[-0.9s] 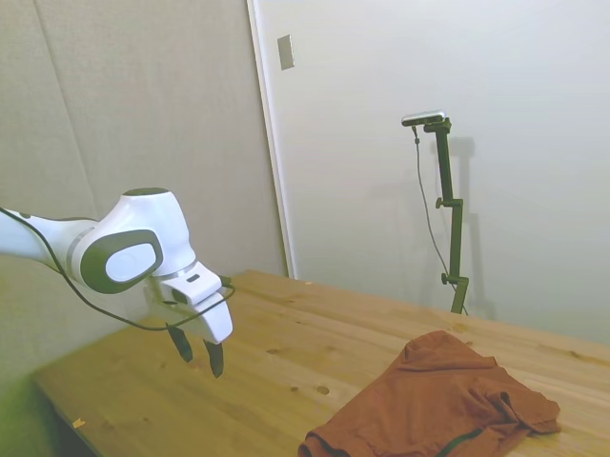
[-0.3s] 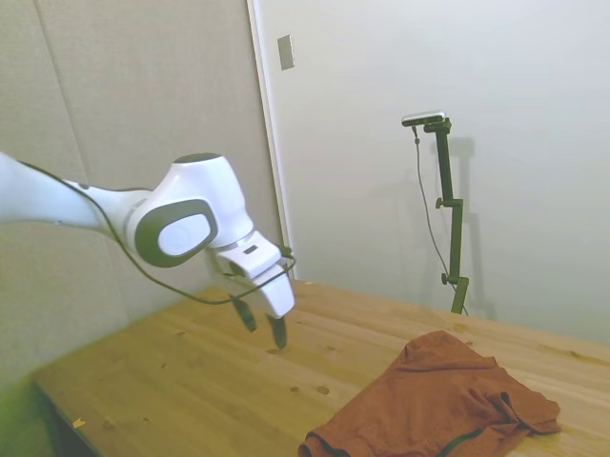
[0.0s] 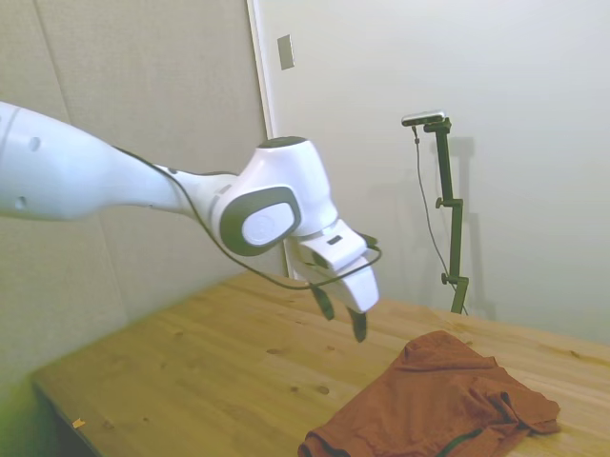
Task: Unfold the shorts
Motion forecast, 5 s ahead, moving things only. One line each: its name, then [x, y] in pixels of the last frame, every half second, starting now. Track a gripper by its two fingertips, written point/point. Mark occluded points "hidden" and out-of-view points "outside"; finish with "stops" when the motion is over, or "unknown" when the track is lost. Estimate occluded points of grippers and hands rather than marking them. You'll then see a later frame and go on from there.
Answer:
rust-brown shorts: [432, 405] [432, 405] [432, 405] [432, 405] [432, 405] [432, 404] [433, 402] [431, 392] [419, 389] [403, 386] [401, 386]
gripper: [361, 338]/[333, 318] [492, 392]/[459, 354] [540, 431]/[508, 386] [530, 429]/[500, 386] [518, 420]/[500, 395] [506, 404]/[500, 395] [488, 370]/[488, 370] [393, 297]/[393, 297] [315, 292]/[315, 292] [294, 307]/[294, 307] [273, 311]/[266, 310]

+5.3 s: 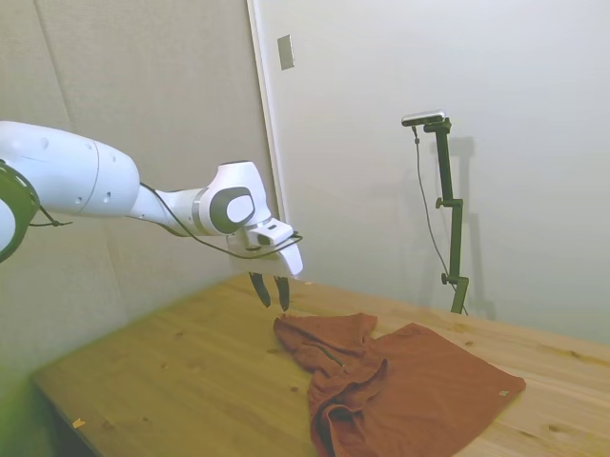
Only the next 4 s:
rust-brown shorts: [399, 386] [399, 386] [399, 386] [399, 386] [399, 386] [399, 386] [398, 386] [392, 385] [369, 382]
gripper: [289, 307]/[275, 304] [368, 326]/[334, 323] [396, 350]/[356, 351] [403, 367]/[363, 365] [392, 368]/[360, 366] [380, 365]/[367, 364] [368, 358]/[367, 358] [317, 350]/[317, 350] [247, 351]/[247, 351]

